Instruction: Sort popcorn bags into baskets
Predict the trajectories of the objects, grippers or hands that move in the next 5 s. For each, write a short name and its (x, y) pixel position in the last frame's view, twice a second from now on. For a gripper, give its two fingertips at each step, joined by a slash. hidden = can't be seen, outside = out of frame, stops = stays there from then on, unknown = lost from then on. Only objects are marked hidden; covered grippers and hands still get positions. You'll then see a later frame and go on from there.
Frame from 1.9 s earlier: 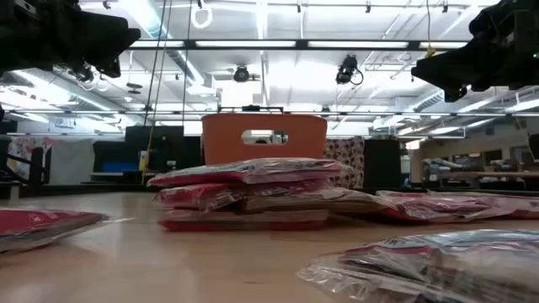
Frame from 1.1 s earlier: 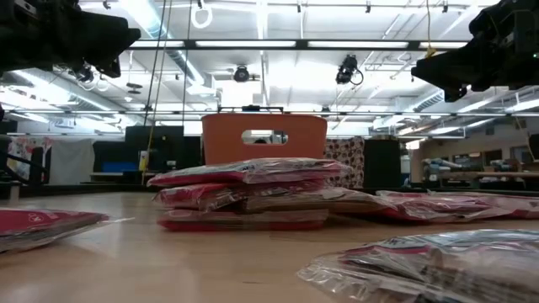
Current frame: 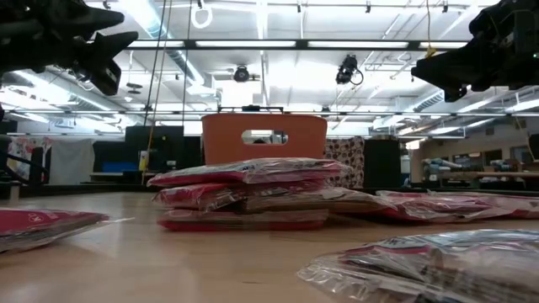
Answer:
red popcorn bag: (34, 229) (34, 229) (34, 229) (34, 229) (34, 229) (17, 230) (13, 230) (13, 230) (13, 222) (56, 110) (154, 70)
robot's left gripper: (135, 34)/(123, 17) (116, 19)/outside (158, 115)/(144, 106) outside outside outside outside outside outside outside outside

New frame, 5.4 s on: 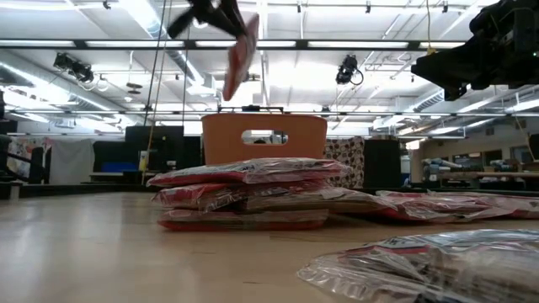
red popcorn bag: (241, 57) (260, 120) hidden hidden hidden hidden hidden hidden hidden hidden hidden
red popcorn bag: (251, 172) (251, 172) (251, 172) (251, 172) (251, 172) (251, 172) (251, 170) (244, 168) (250, 139) (261, 104) (267, 82)
red popcorn bag: (234, 194) (234, 194) (234, 194) (234, 194) (234, 194) (234, 194) (231, 196) (232, 196) (221, 197) (207, 200) (199, 201)
robot's left gripper: (247, 40)/(249, 38) (265, 111)/(267, 110) (253, 128)/(261, 124) (288, 88)/(291, 80) (272, 72)/(269, 65) (225, 138)/(200, 154) (203, 180)/(175, 202) (189, 188)/(188, 189) (239, 52)/(239, 52) (269, 27)/(269, 27) (256, 78)/(256, 78)

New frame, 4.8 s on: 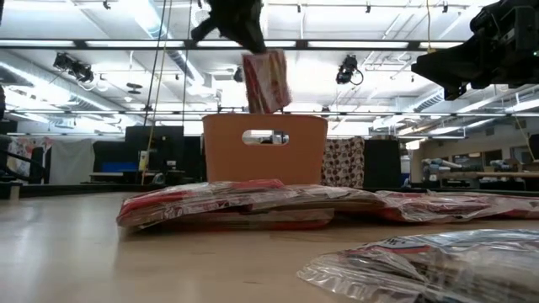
red popcorn bag: (199, 201) (199, 201) (199, 201) (199, 201) (199, 201) (196, 202) (193, 203) (216, 153) (256, 68) (271, 34) (251, 75)
robot's left gripper: (265, 56)/(266, 55) (244, 103)/(245, 103) (235, 110)/(236, 110) (257, 98)/(266, 95) (274, 53)/(269, 50) (192, 157)/(151, 175) (160, 196)/(111, 220) (146, 217)/(144, 219) (208, 76)/(208, 76) (252, 19)/(253, 18) (231, 90)/(233, 90)

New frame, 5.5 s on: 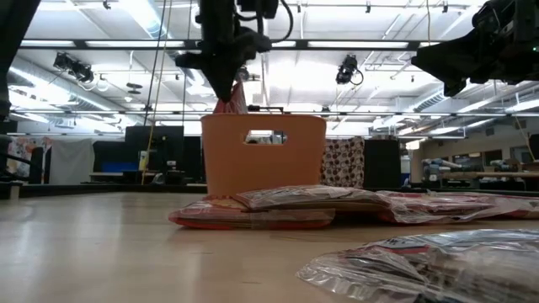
red popcorn bag: (311, 199) (311, 199) (311, 199) (311, 199) (312, 199) (321, 194) (324, 134) (319, 38) (259, 98) hidden hidden
red popcorn bag: (253, 215) (253, 215) (253, 215) (253, 215) (253, 215) (262, 213) stops
robot's left gripper: (226, 105)/(227, 104) (235, 111)/(242, 110) (304, 67)/(304, 64) (287, 145)/(270, 154) (267, 186)/(239, 202) (252, 209)/(248, 211) (287, 104)/(287, 105) (289, 12)/(289, 12) (248, 85)/(248, 85) (237, 93)/(238, 93) (232, 95)/(241, 93)

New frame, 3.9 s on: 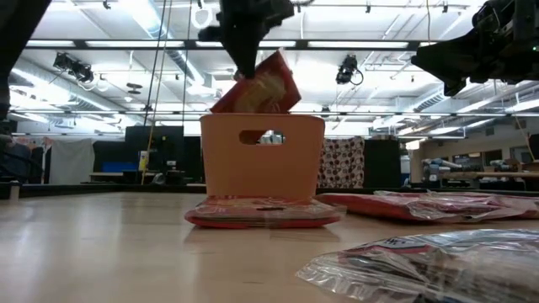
red popcorn bag: (264, 213) (264, 213) (264, 213) (264, 213) (264, 213) (264, 213) (267, 212) (274, 211) (294, 208) (286, 213) (285, 211)
robot's left gripper: (250, 81)/(250, 81) (242, 91)/(242, 91) (225, 95)/(233, 94) (273, 69)/(276, 62) (277, 87)/(262, 88) (237, 169)/(205, 178) (210, 206)/(178, 217) (222, 215)/(208, 221) (224, 165)/(223, 165) (234, 152)/(227, 156) (222, 197)/(197, 216)

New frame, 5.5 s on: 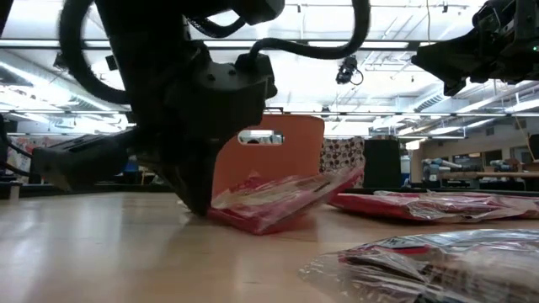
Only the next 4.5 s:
red popcorn bag: (281, 199) (320, 118) (357, 61) (318, 45) (278, 96) (266, 146) hidden hidden hidden hidden
robot's left gripper: (205, 219)/(204, 220) (259, 97)/(259, 97) (300, 43)/(300, 43) (286, 23)/(286, 23) (261, 77)/(261, 77) (241, 121)/(241, 121) (229, 123)/(220, 126) (325, 85)/(321, 92) (370, 112)/(364, 122) (256, 88)/(252, 91)

